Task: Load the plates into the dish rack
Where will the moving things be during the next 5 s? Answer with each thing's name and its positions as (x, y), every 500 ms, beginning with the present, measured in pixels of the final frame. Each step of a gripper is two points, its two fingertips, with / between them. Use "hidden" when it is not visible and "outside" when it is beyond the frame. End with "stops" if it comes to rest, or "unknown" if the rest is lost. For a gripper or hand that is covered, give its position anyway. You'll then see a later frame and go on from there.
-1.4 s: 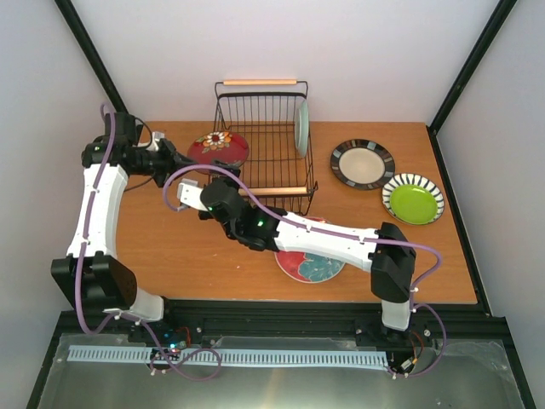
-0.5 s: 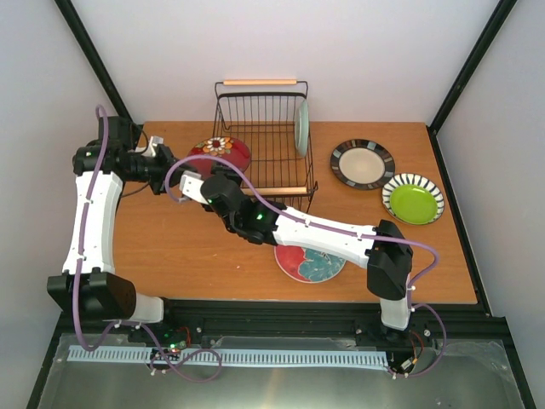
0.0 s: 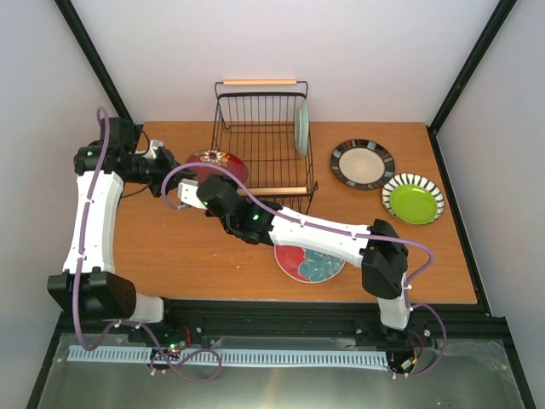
dark red floral plate: (215, 169) hidden hidden hidden (283, 101) (288, 106) (282, 109) (281, 115) (282, 121) (282, 126) (283, 128)
robot's left gripper: (195, 176)/(195, 174) (195, 173)/(196, 170) (191, 157)/(197, 140) (179, 153)/(192, 129) (178, 156)/(196, 139) (180, 153)/(199, 139) (195, 149)/(212, 141) (194, 150)/(211, 143) (194, 155)/(211, 149) stops
robot's right gripper: (212, 179)/(212, 175) (212, 176)/(213, 172) (227, 166)/(229, 162) (251, 111)/(254, 108) (275, 101)/(278, 100) (283, 97)/(286, 97) (277, 106)/(280, 106) (267, 109)/(270, 109) (273, 118)/(276, 118) (274, 124)/(277, 124) (276, 121)/(279, 121)

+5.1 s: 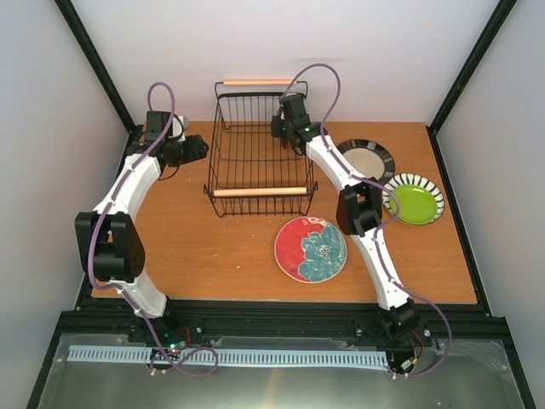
robot's left gripper: (190, 153)/(207, 147) (189, 154)/(207, 148) (189, 155)/(206, 149) (188, 156)/(205, 150) (187, 158)/(205, 152) (179, 155)/(197, 147) (179, 150)/(196, 140) (217, 164)/(234, 155) (213, 161)/(231, 152) (214, 165)/(233, 157) (217, 170)/(235, 162)
robot's right gripper: (276, 122)/(279, 122) (278, 124)/(281, 124) (277, 125)/(282, 125) (274, 122)/(281, 122) (271, 123)/(278, 123) (270, 113)/(278, 113) (314, 109)/(331, 112) (402, 178)/(410, 190) (416, 190)/(422, 202) (418, 189)/(429, 199) (429, 199)/(439, 210)

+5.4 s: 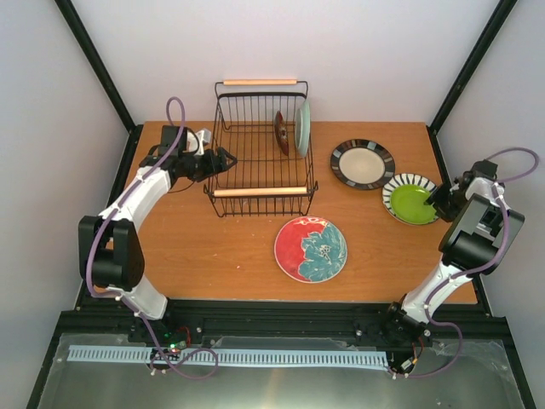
robot's left gripper: (218, 169)/(236, 161) (219, 167)/(237, 158) (219, 166)/(237, 157) (219, 166)/(238, 157) (216, 165)/(234, 155) (213, 164)/(232, 154) (209, 151)/(228, 141) (204, 147)/(223, 136) stops
robot's right gripper: (425, 204)/(435, 214) (422, 205)/(433, 216) (409, 198)/(420, 209) (405, 192)/(414, 206) (409, 200)/(410, 215) (409, 202)/(408, 218) (408, 207)/(408, 224) (410, 209)/(410, 225) (413, 210)/(413, 224) (415, 203)/(415, 217) (416, 200)/(415, 214)

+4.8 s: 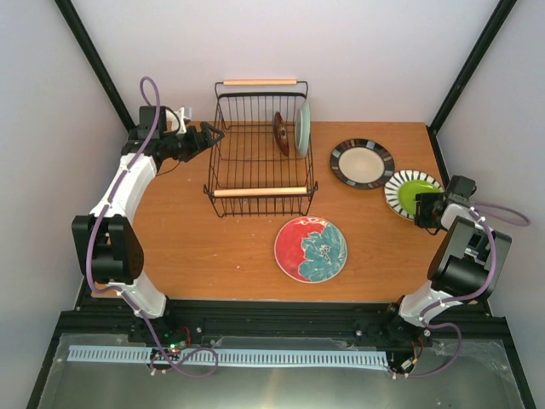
lime green plate: (421, 199) (421, 199) (421, 199) (421, 200) (422, 200) (422, 200) (425, 202) (423, 203) (406, 201) (390, 186) (369, 159)
robot's left gripper: (204, 146)/(222, 134) (204, 146)/(222, 134) (206, 154)/(226, 145) (204, 169)/(225, 159) (204, 168)/(225, 159) (203, 167)/(225, 158) (203, 166)/(224, 156) (202, 161)/(223, 151) (200, 161)/(222, 152) (200, 167)/(222, 158) (212, 166)/(233, 158)
robot's right gripper: (416, 200)/(416, 214) (417, 181)/(422, 197) (380, 174)/(397, 177) (398, 188)/(415, 189) (395, 195)/(411, 196) (397, 202)/(409, 202) (407, 207)/(409, 207) (410, 198)/(410, 198) (380, 197)/(380, 197) (371, 180)/(371, 180) (355, 158)/(355, 158)

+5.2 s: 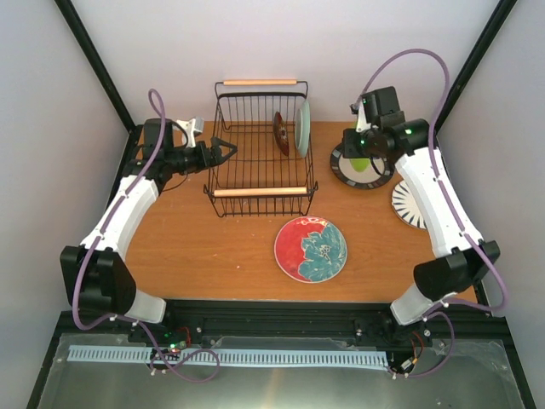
lime green plate: (359, 145) (322, 125) (291, 104) (278, 108) (267, 116) (261, 125) (263, 131) (265, 129) (270, 129) stops
robot's left gripper: (219, 156)/(237, 149) (230, 144)/(243, 135) (198, 132)/(212, 120) (187, 146)/(207, 132) (186, 145)/(206, 132) (203, 146)/(224, 137) (205, 148)/(225, 140) stops
robot's right gripper: (348, 146)/(348, 146) (323, 127)/(323, 127) (297, 108)/(297, 108) (265, 102)/(265, 102) (264, 119)/(265, 119) (257, 130)/(257, 130) (256, 138)/(256, 138) (259, 135)/(259, 135) (264, 136)/(264, 136) (264, 136)/(264, 136) (264, 138)/(268, 137)

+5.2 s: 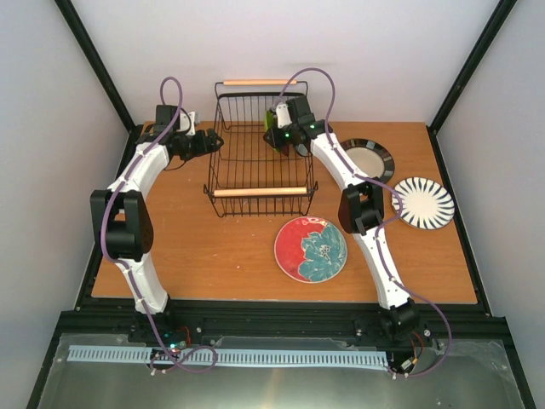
robot's left gripper: (202, 149)/(222, 142) (202, 149)/(222, 142) (202, 150)/(222, 143) (202, 151)/(223, 144) (191, 136)/(215, 128) (218, 85)/(240, 78) (243, 123)/(263, 117) (239, 116)/(262, 111) (243, 117)/(263, 113) (251, 125)/(270, 121) (256, 126)/(273, 124)
robot's right gripper: (264, 139)/(269, 138) (265, 143)/(272, 141) (267, 142)/(275, 139) (266, 141)/(274, 138) (266, 129)/(275, 126) (305, 113)/(322, 109) (331, 136)/(348, 134) (319, 156)/(332, 159) (312, 149)/(325, 150) (315, 153)/(329, 154) (316, 152)/(330, 153)

